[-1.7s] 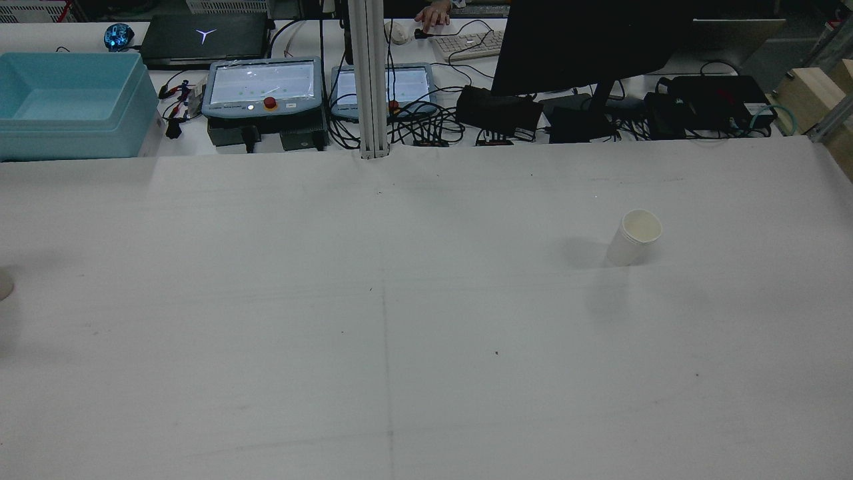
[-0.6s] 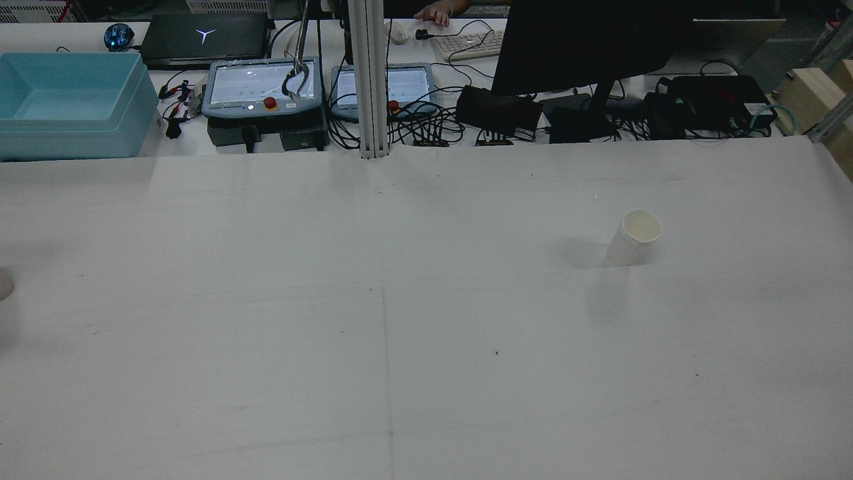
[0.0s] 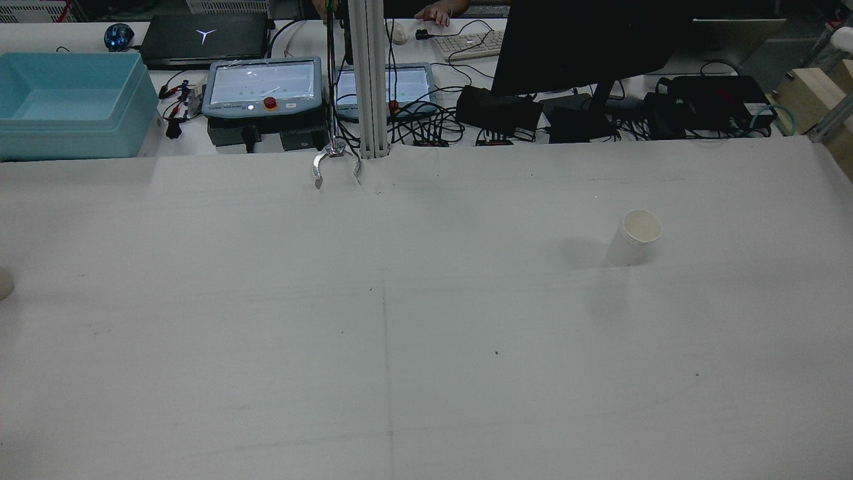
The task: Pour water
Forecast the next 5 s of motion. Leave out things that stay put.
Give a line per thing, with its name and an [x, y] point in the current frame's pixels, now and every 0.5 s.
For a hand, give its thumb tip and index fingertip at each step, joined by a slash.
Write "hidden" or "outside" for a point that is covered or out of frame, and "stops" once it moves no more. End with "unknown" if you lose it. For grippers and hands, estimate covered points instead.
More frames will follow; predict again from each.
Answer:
right robot hand: [834, 37]/[852, 0] [838, 30]/[852, 0] [836, 30]/[852, 0] [827, 40]/[852, 0] [814, 49]/[849, 0] [796, 59]/[835, 0] [772, 71]/[811, 0] [754, 78]/[792, 0] [747, 79]/[785, 0] [739, 80]/[776, 0] [736, 80]/[772, 0]

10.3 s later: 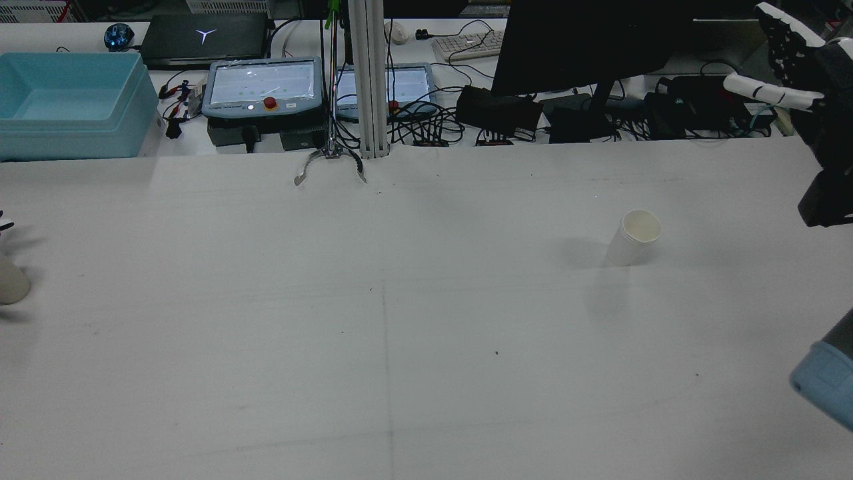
left robot hand: [0, 293]/[13, 224] [5, 293]/[12, 222] [10, 293]/[11, 219] [11, 288]/[16, 229] [13, 280]/[20, 236] [17, 268]/[25, 225] outside outside outside outside outside
right robot hand: [725, 81]/[758, 4] [724, 81]/[758, 3] [724, 80]/[758, 3] [724, 80]/[758, 3] [718, 84]/[753, 8] [698, 103]/[732, 32] [672, 156]/[702, 89] [672, 199]/[701, 138] [690, 204]/[716, 149] [705, 195]/[721, 152] [700, 216]/[730, 170]

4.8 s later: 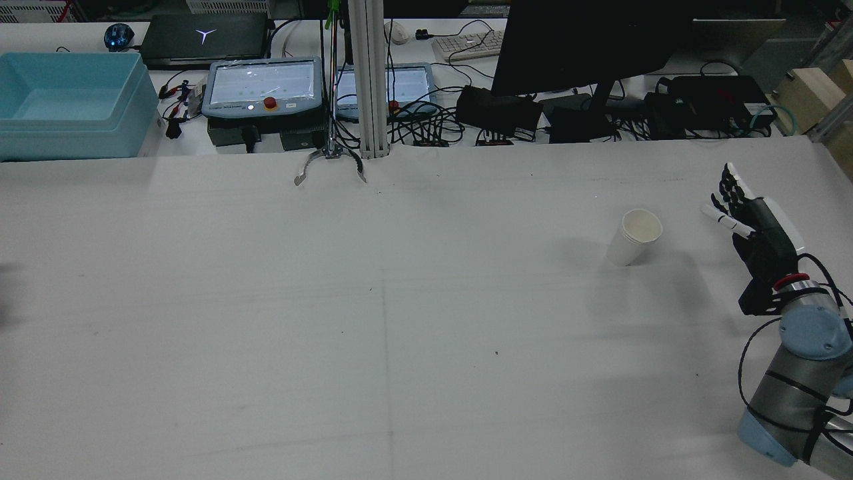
right robot hand: [702, 207]/[729, 164] [693, 238]/[731, 184] [686, 251]/[727, 194] [672, 253]/[716, 194] [647, 254]/[695, 190] [642, 248]/[690, 184] [637, 245]/[685, 181] [635, 243]/[683, 182] [636, 242]/[683, 183] [632, 245]/[675, 187] [625, 245]/[668, 189]

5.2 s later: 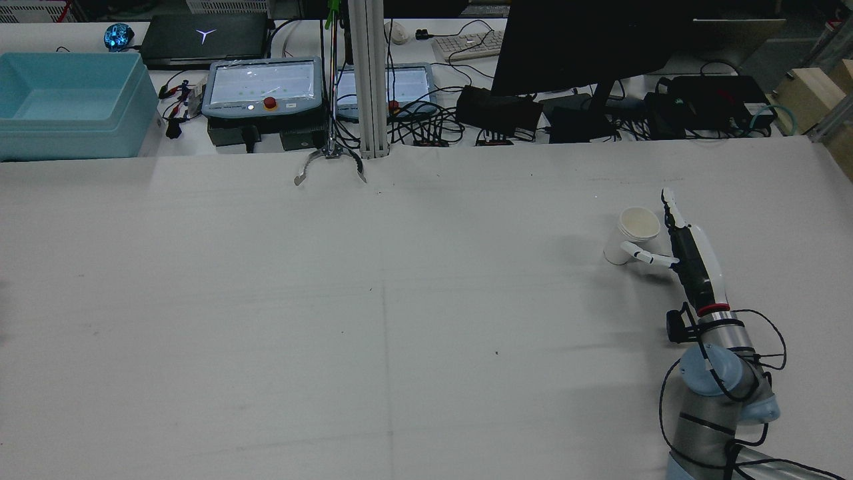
white paper cup: [632, 235] [630, 235] [629, 235] [628, 237] [628, 238] [628, 226] [633, 179] [648, 130] [649, 100] [619, 75] [583, 84]
beige paper cup: hidden hidden hidden hidden hidden hidden [21, 239] [86, 214] [189, 234] [335, 271] [404, 289]
left robot hand: outside outside outside outside outside outside [32, 251]/[57, 205] [106, 231]/[126, 179] [207, 257]/[229, 206] [352, 300]/[374, 249] [420, 321]/[443, 270]
right robot hand: [622, 245]/[665, 189] [610, 245]/[649, 190] [606, 247]/[641, 192] [603, 246]/[634, 193] [600, 245]/[626, 195] [601, 231]/[623, 181] [602, 183]/[621, 129] [608, 135]/[636, 77] [605, 106]/[634, 41] [572, 85]/[603, 8] [535, 99]/[568, 16]

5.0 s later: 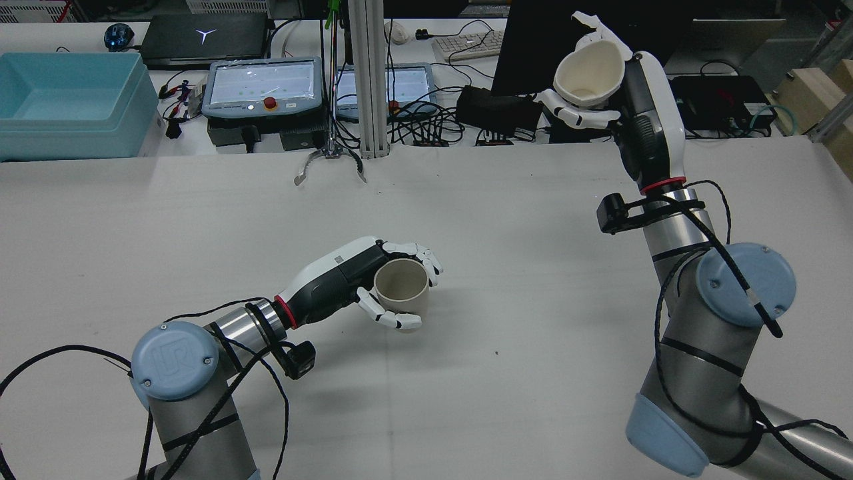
white paper cup: [589, 80] [514, 129] [491, 163] [494, 196] [508, 194] [537, 162] [620, 97] [688, 114] [733, 123] stops
beige paper cup: [403, 289] [421, 288] [424, 283] [421, 279] [422, 276] [397, 260] [284, 200] [123, 201] [24, 231] hidden hidden
left robot hand: [418, 321]/[441, 271] [439, 318]/[461, 268] [440, 314]/[462, 262] [439, 309]/[461, 257] [440, 307]/[463, 255] [415, 289]/[438, 237] [303, 223]/[325, 172] [142, 218]/[162, 172] [47, 244]/[64, 200] outside outside
right robot hand: [540, 95]/[574, 13] [481, 154]/[500, 52] [468, 198]/[471, 74] [488, 233]/[472, 103] [503, 230]/[486, 98] [522, 196]/[520, 72] [582, 121]/[613, 17] [649, 121]/[685, 45] [691, 128]/[733, 59] [688, 128]/[729, 59] [684, 128]/[726, 60]

